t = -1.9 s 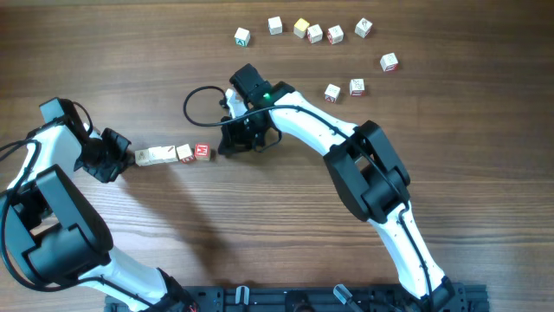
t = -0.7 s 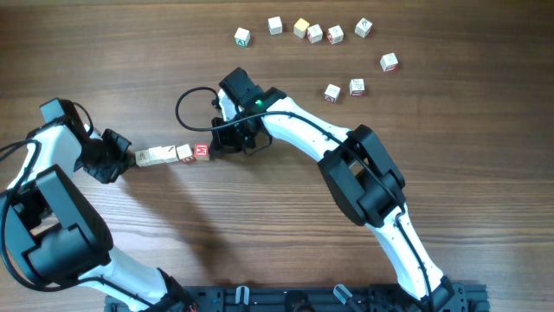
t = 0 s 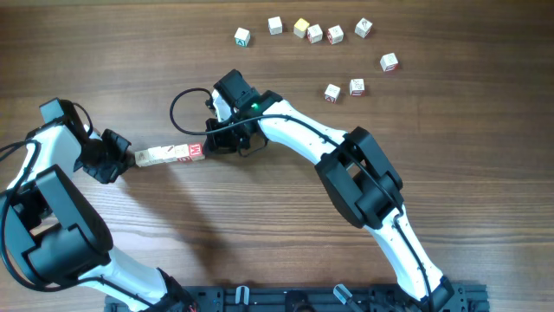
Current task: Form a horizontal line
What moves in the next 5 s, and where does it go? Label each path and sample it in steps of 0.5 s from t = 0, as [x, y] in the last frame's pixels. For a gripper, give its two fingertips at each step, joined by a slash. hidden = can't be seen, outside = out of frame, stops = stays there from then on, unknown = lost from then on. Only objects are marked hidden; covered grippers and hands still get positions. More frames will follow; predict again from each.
robot's left gripper: [135, 162]/[135, 162] [134, 160]/[134, 160] [131, 161]/[131, 161] [128, 164]/[128, 164] [114, 186]/[115, 186] [114, 166]/[114, 166] [117, 154]/[117, 154] [118, 156]/[118, 155] [120, 159]/[120, 159] [124, 157]/[124, 157] [126, 155]/[126, 155]
robot's right gripper: [204, 152]/[205, 152] [203, 154]/[203, 154] [202, 155]/[203, 155] [204, 155]/[204, 155] [236, 143]/[237, 143] [229, 151]/[229, 151] [222, 152]/[222, 153] [210, 157]/[210, 157] [212, 154]/[212, 154] [214, 151]/[215, 151] [211, 149]/[212, 150]

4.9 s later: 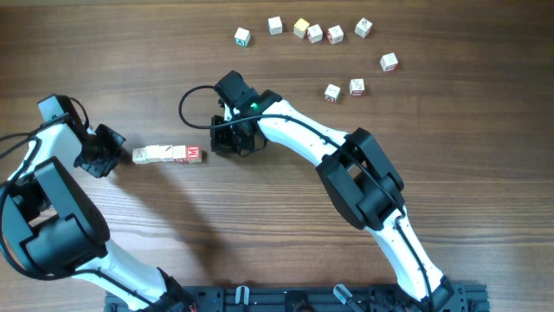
robot's left gripper: [125, 156]/[125, 156] [133, 154]/[133, 154] [134, 154]/[134, 154] [134, 154]/[134, 154] [125, 160]/[125, 160] [99, 158]/[99, 158] [152, 171]/[152, 171] [162, 179]/[162, 179] [163, 173]/[163, 173] [170, 171]/[170, 171] [172, 173]/[172, 173]
robot's right gripper: [214, 149]/[215, 150] [209, 149]/[210, 150] [202, 155]/[203, 155] [202, 155]/[203, 155] [222, 154]/[222, 154] [275, 126]/[276, 126] [281, 114]/[295, 116] [279, 110]/[299, 111] stops

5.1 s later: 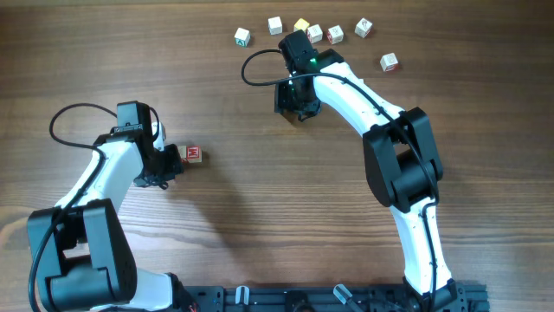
robot's left gripper: [171, 173]/[171, 173] [169, 165]/[169, 165] [169, 165]/[169, 165] [176, 173]/[176, 173] [176, 167]/[176, 167] [177, 163]/[177, 163] [182, 174]/[182, 174] [189, 170]/[189, 170] [188, 164]/[188, 164] [188, 162]/[188, 162] [189, 167]/[189, 167]
robot's right gripper: [279, 108]/[299, 110] [279, 108]/[299, 110] [279, 108]/[299, 110] [279, 108]/[299, 110] [279, 108]/[299, 110] [279, 108]/[299, 110] [279, 108]/[299, 110] [279, 108]/[299, 110] [279, 108]/[299, 110] [279, 108]/[299, 110] [292, 109]/[293, 109]

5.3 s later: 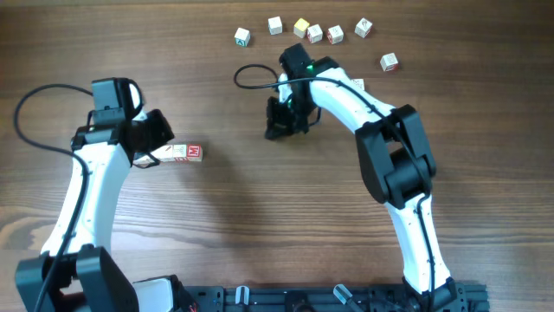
robot's left gripper: [159, 133]/[159, 133] [101, 152]/[101, 152] [93, 157]/[94, 156] [94, 157]/[94, 157] [94, 157]/[94, 157] [94, 157]/[94, 157] [94, 157]/[94, 157] [94, 157]/[94, 157] [94, 157]/[94, 157] [103, 143]/[104, 143] [186, 104]/[186, 104]
robot's right gripper: [265, 137]/[265, 137] [231, 155]/[231, 155] [216, 149]/[216, 149] [204, 153]/[204, 153] [203, 150]/[203, 150] [202, 149]/[202, 149] [207, 152]/[207, 152] [203, 154]/[204, 154] [206, 158]/[207, 158] [262, 157]/[262, 157] [280, 159]/[285, 159]

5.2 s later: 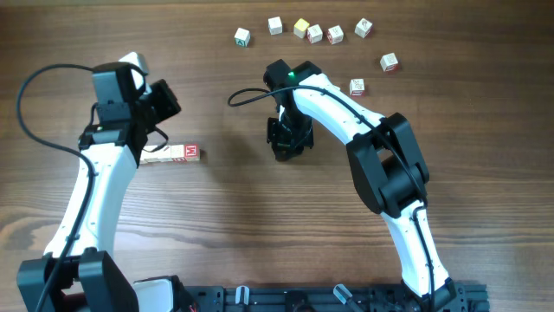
robot's left gripper: [169, 93]/[169, 93] [158, 121]/[158, 121] [142, 134]/[142, 134] [143, 140]/[143, 140] [145, 143]/[145, 143] [145, 144]/[145, 144] [145, 144]/[145, 144] [124, 146]/[124, 146] [122, 155]/[122, 155] [128, 153]/[128, 153] [130, 152]/[130, 152]

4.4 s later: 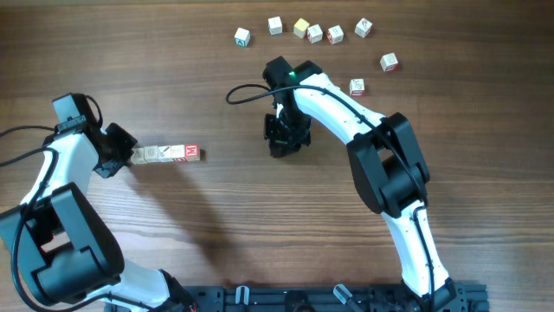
robot's left gripper: [128, 153]/[128, 153] [130, 153]/[130, 152] [129, 151]/[129, 151] [127, 111]/[127, 111] [148, 106]/[148, 106] [146, 122]/[146, 122] [150, 112]/[150, 112] [157, 131]/[157, 131] [159, 142]/[159, 142] [159, 143]/[159, 143] [157, 132]/[157, 132]
robot's right gripper: [273, 154]/[281, 155] [273, 154]/[281, 155] [273, 154]/[281, 155] [268, 148]/[274, 149] [267, 145]/[272, 146] stops

